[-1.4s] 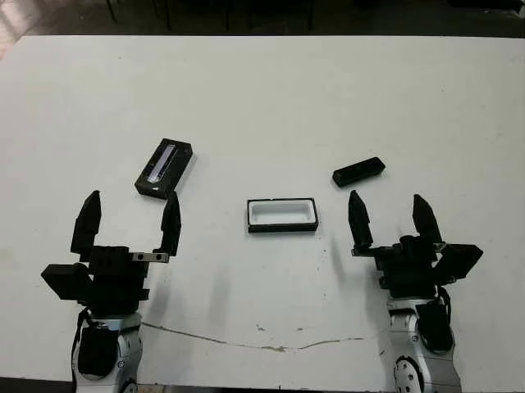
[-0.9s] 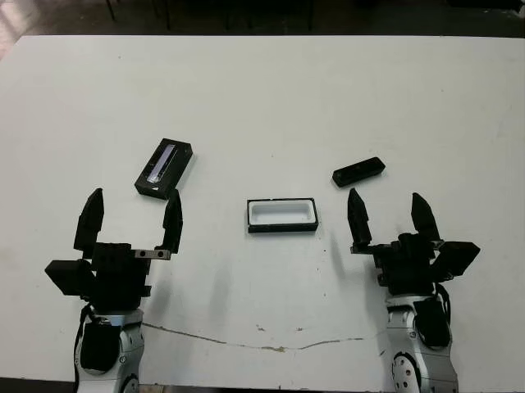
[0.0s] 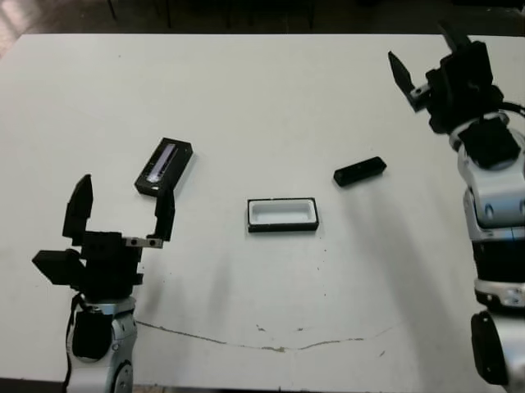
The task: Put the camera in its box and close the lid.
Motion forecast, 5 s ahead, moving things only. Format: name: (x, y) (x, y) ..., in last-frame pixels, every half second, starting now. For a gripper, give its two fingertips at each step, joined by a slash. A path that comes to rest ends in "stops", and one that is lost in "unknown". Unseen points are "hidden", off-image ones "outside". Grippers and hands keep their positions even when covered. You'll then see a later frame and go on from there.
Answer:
small black camera: (359, 171) (359, 171) (359, 171) (359, 171) (359, 171) (359, 171) (363, 186) (365, 195) (358, 204) (354, 207) (352, 208)
left gripper: (89, 174)/(167, 178) (91, 125)/(142, 128) (93, 75)/(116, 77) (111, 63)/(124, 69) (132, 75)/(144, 80) (139, 85)/(151, 92) (142, 90)/(153, 95) (141, 88)/(153, 94) (142, 88)/(154, 94) (145, 102)/(156, 108) (147, 120)/(158, 125)
right gripper: (390, 52)/(441, 22) (385, 74)/(418, 54) (380, 96)/(395, 86) (369, 109)/(375, 102) (355, 133)/(359, 126) (347, 146)/(350, 139) (354, 172)/(356, 164) (370, 188)/(371, 180) (366, 203)/(366, 195) (378, 174)/(383, 165) (396, 133)/(406, 124)

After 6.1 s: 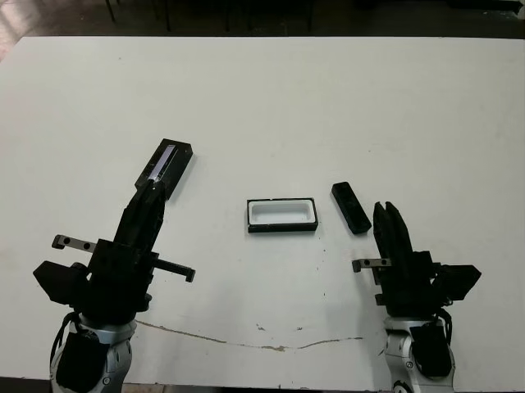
small black camera: (352, 208) (352, 208) (352, 208) (352, 208) (352, 208) (352, 208) (353, 207) (356, 203) (358, 182) (368, 130) (323, 151)
right gripper: (377, 203)/(388, 202) (378, 192)/(393, 190) (356, 196)/(388, 191) (340, 206)/(390, 199) (331, 208)/(389, 203) (336, 213)/(386, 209) (345, 216)/(380, 213) (348, 217)/(374, 213) (352, 198)/(378, 192) (366, 151)/(391, 142) (334, 170)/(345, 145)

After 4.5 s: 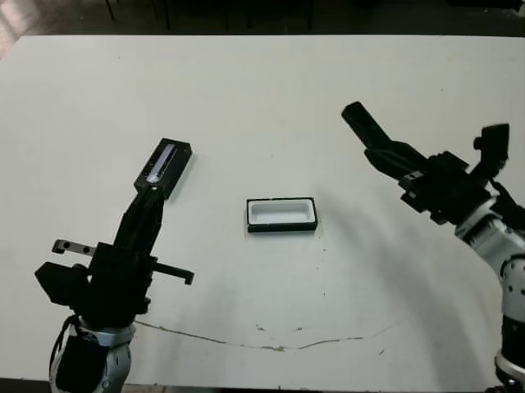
small black camera: (368, 130) (323, 151) (308, 176) (293, 201) (287, 206) (284, 207) (283, 206) (287, 205) (285, 207) (284, 209) (282, 210)
right gripper: (366, 151)/(391, 142) (334, 170)/(345, 145) (322, 190)/(326, 165) (311, 210)/(308, 186) (306, 215)/(301, 190) (302, 215)/(298, 191) (301, 215)/(297, 191) (305, 214)/(300, 191) (303, 216)/(298, 193) (300, 217)/(294, 187) (297, 216)/(290, 179)

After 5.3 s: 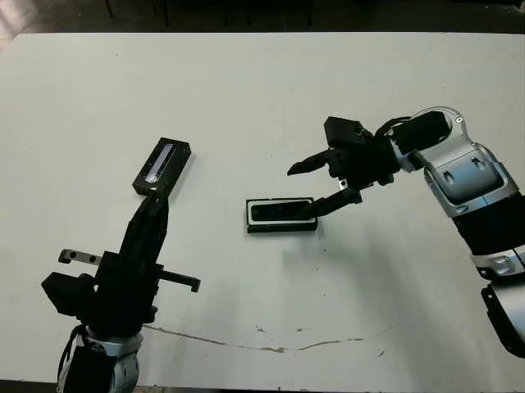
left gripper: (154, 192)/(166, 194) (154, 190)/(166, 193) (154, 190)/(166, 192) (155, 191)/(166, 193) (156, 191)/(167, 194) (154, 189)/(165, 191) (129, 155)/(141, 156) (129, 135)/(141, 137) (118, 111)/(154, 127) (117, 113)/(172, 131) (122, 130)/(178, 143)
right gripper: (295, 216)/(288, 174) (296, 173)/(324, 123) (296, 164)/(327, 128) (294, 180)/(307, 166) (293, 198)/(301, 187) (311, 210)/(318, 199) (375, 183)/(387, 179) (388, 163)/(402, 161) (386, 157)/(399, 156) (385, 157)/(398, 155) (383, 161)/(395, 159)

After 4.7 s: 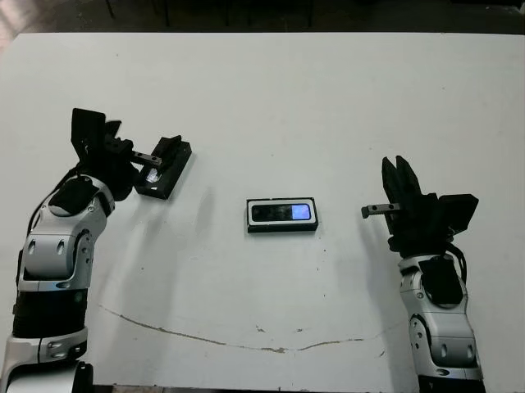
black box lid with silver stripe: (163, 168) (163, 168) (163, 168) (163, 168) (163, 168) (164, 168) (174, 156) (210, 117) (271, 142) (293, 174) (291, 196)
left gripper: (121, 121)/(180, 136) (122, 136)/(176, 148) (136, 158)/(188, 172) (140, 170)/(193, 182) (135, 177)/(186, 184) (139, 175)/(182, 177) (149, 161)/(188, 169) (177, 115)/(217, 147) (240, 124)/(264, 168) (268, 149)/(282, 193) (271, 170)/(281, 214)
right gripper: (386, 157)/(398, 156) (381, 164)/(394, 162) (379, 167)/(391, 165) (377, 169)/(390, 167) (377, 170)/(390, 169) (378, 171)/(390, 170) (378, 172)/(390, 171) (379, 174)/(391, 172) (384, 173)/(397, 171) stops

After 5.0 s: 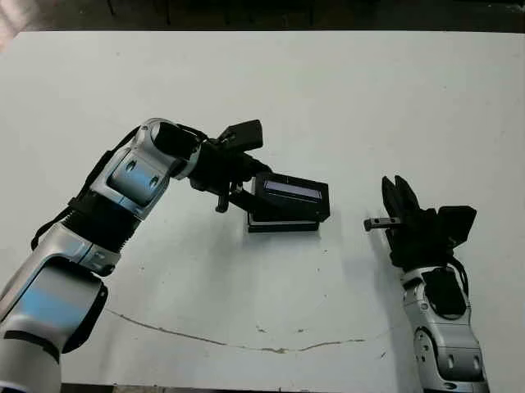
black box lid with silver stripe: (291, 196) (287, 201) (288, 203) (290, 209) (290, 205) (289, 204) (288, 203) (288, 203) (282, 201) (260, 184) (253, 181)
left gripper: (271, 170)/(281, 214) (262, 177)/(271, 220) (262, 179)/(271, 223) (263, 186)/(272, 231) (262, 183)/(269, 227) (260, 183)/(267, 226) (259, 183)/(266, 226) (258, 183)/(265, 226) (253, 183)/(260, 226) (231, 179)/(243, 222) (224, 177)/(238, 220)
right gripper: (385, 177)/(397, 175) (381, 179)/(393, 179) (381, 183)/(393, 182) (377, 183)/(390, 183) (376, 184)/(388, 183) (375, 185)/(387, 185) (374, 187)/(386, 186) (374, 188)/(386, 188) stops

